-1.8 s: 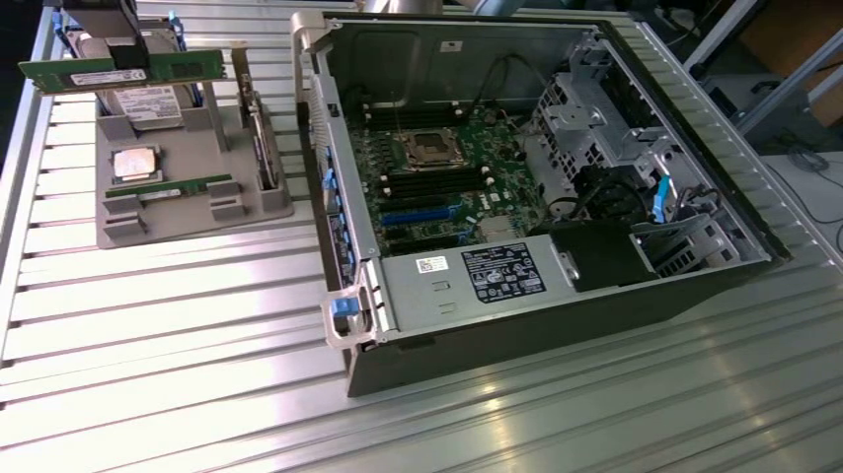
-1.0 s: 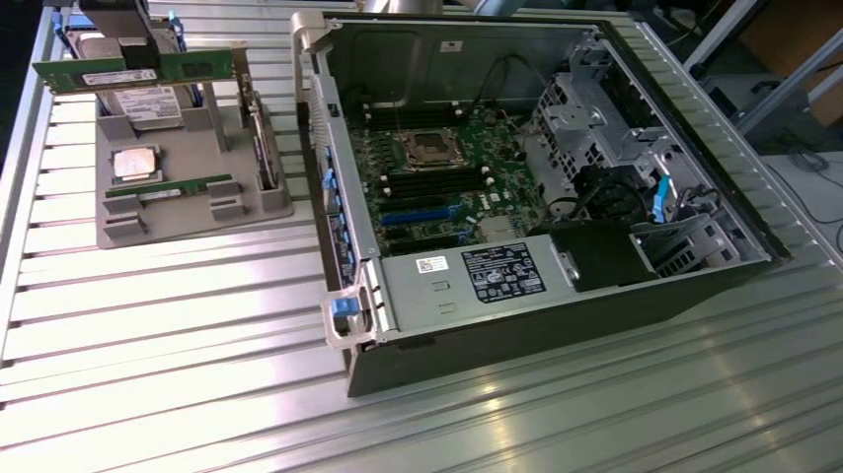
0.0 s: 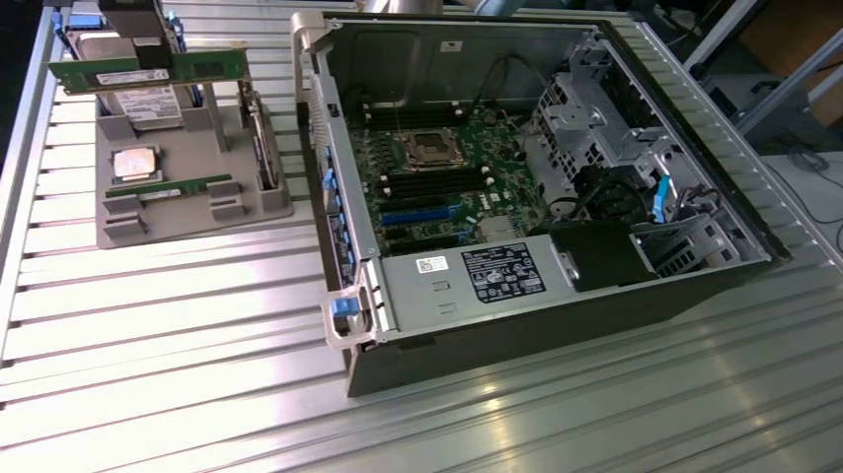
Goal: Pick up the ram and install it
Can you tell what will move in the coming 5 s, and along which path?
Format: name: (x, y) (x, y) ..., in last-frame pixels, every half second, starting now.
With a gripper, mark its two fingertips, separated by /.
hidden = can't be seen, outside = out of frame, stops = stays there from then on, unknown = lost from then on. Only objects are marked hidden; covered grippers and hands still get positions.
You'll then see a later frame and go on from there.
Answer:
green RAM stick: (153, 70) (160, 70) (167, 70) (174, 70) (181, 70) (190, 70) (198, 70) (207, 71) (218, 71) (229, 71) (239, 70)
black robot gripper: (157, 68)/(158, 62) (164, 67)/(166, 61) (171, 67)/(173, 60) (178, 67)/(179, 60) (186, 67)/(188, 60) (195, 67)/(196, 60) (204, 67)/(205, 60) (214, 67)/(214, 60) (224, 67)/(224, 60) (234, 67)/(234, 60) (245, 67)/(245, 60)

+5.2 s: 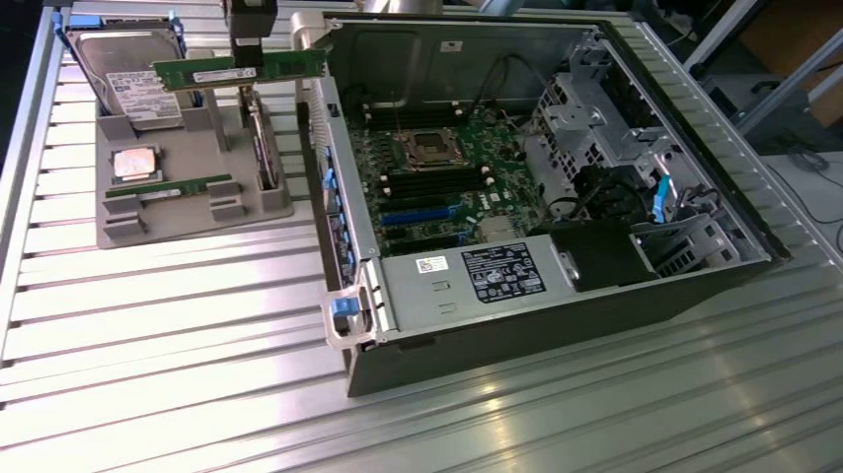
green RAM stick: (242, 70) (250, 70) (258, 70) (265, 70) (273, 69) (279, 69) (288, 68) (299, 68) (310, 68) (321, 68) (331, 68)
black robot gripper: (249, 67)/(249, 60) (258, 67)/(258, 60) (266, 66)/(266, 60) (273, 66)/(273, 59) (279, 66)/(279, 59) (287, 66)/(287, 59) (296, 66)/(296, 59) (307, 66)/(307, 59) (318, 66)/(318, 59) (329, 65)/(329, 59) (339, 64)/(339, 59)

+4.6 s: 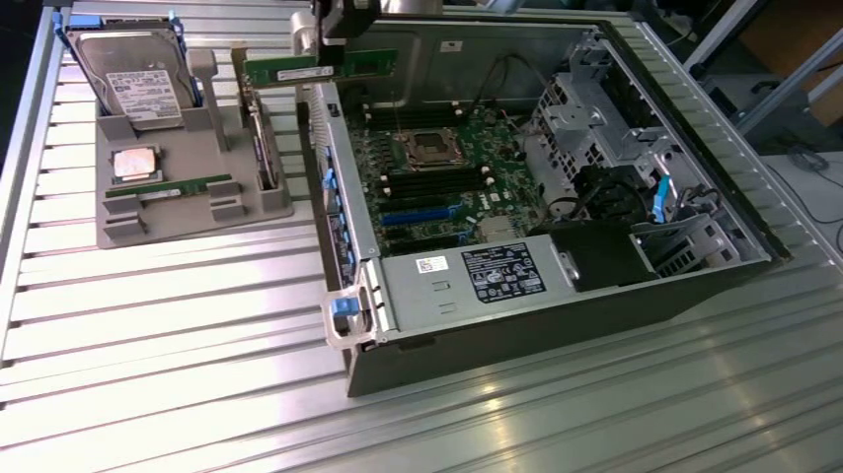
green RAM stick: (323, 68) (333, 68) (343, 68) (356, 68) (368, 67) (378, 67) (387, 68) (396, 68) (406, 68) (414, 68) (421, 68)
black robot gripper: (331, 64)/(331, 59) (341, 64)/(340, 59) (353, 64)/(351, 59) (366, 64)/(364, 59) (378, 64)/(377, 59) (389, 64)/(387, 59) (398, 64)/(397, 59) (407, 64)/(406, 59) (416, 64)/(415, 59) (425, 64)/(423, 59) (432, 64)/(431, 59)

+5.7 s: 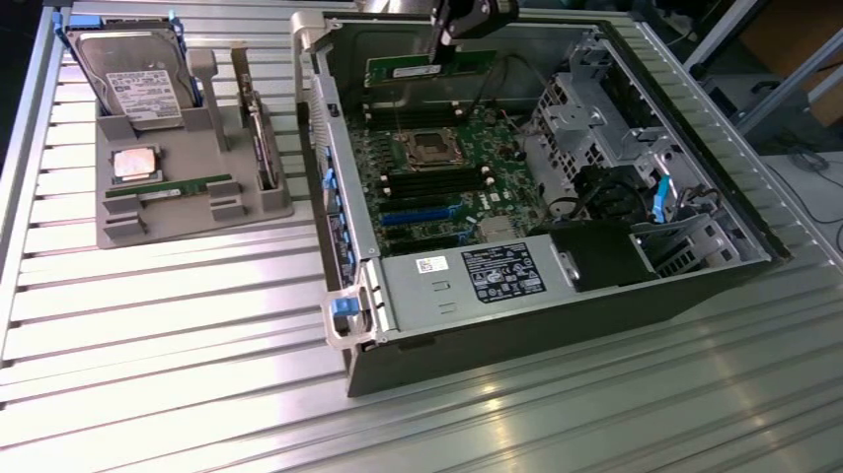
green RAM stick: (432, 68) (441, 68) (450, 68) (459, 67) (468, 67) (472, 67) (477, 67) (481, 67) (484, 67) (488, 67) (492, 67)
black robot gripper: (443, 64)/(441, 59) (452, 64)/(450, 59) (461, 64)/(459, 58) (470, 63)/(468, 58) (479, 63)/(477, 58) (485, 63)/(482, 58) (489, 63)/(487, 58) (493, 63)/(490, 58) (497, 63)/(494, 58) (501, 63)/(498, 58) (505, 63)/(502, 58)

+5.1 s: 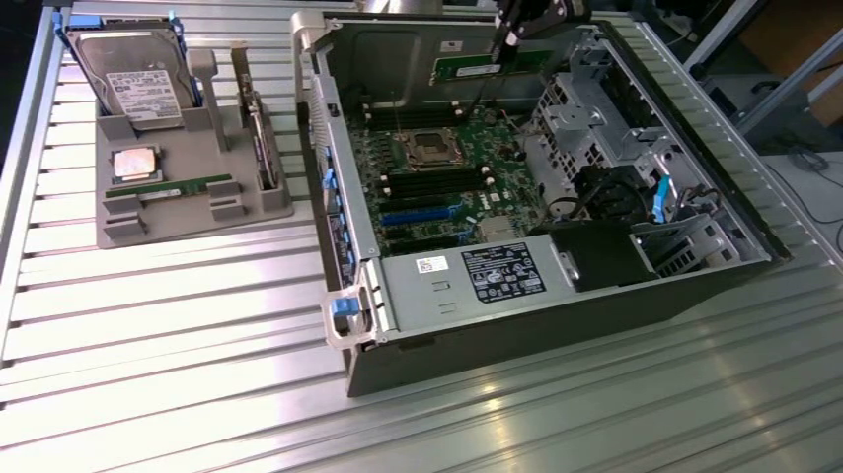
green RAM stick: (493, 67) (496, 67) (500, 67) (503, 67) (507, 67) (513, 67) (515, 67) (515, 67) (514, 70) stops
black robot gripper: (506, 63)/(503, 58) (508, 63)/(506, 58) (512, 63)/(509, 58) (515, 63)/(512, 58) (520, 63)/(518, 58) (526, 63)/(523, 58) (528, 63)/(526, 58) (528, 63)/(526, 58) (527, 66)/(525, 61) stops

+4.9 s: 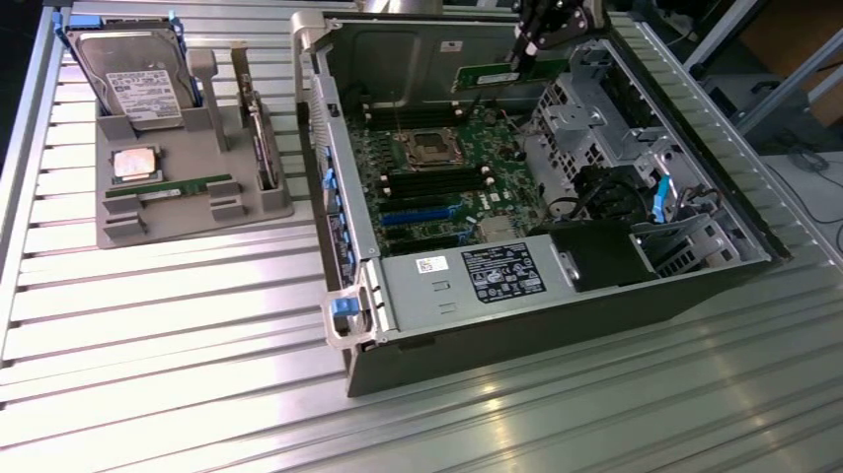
green RAM stick: (511, 75) (509, 77) (508, 80) (508, 81) (507, 83) (506, 84) (506, 85) (505, 87) stops
black robot gripper: (524, 71)/(522, 66) (523, 73)/(520, 68) (521, 76)/(519, 70) (521, 77)/(518, 72) (520, 79)/(518, 74) (519, 80)/(517, 75) (518, 81)/(516, 76) (518, 83)/(515, 78) stops

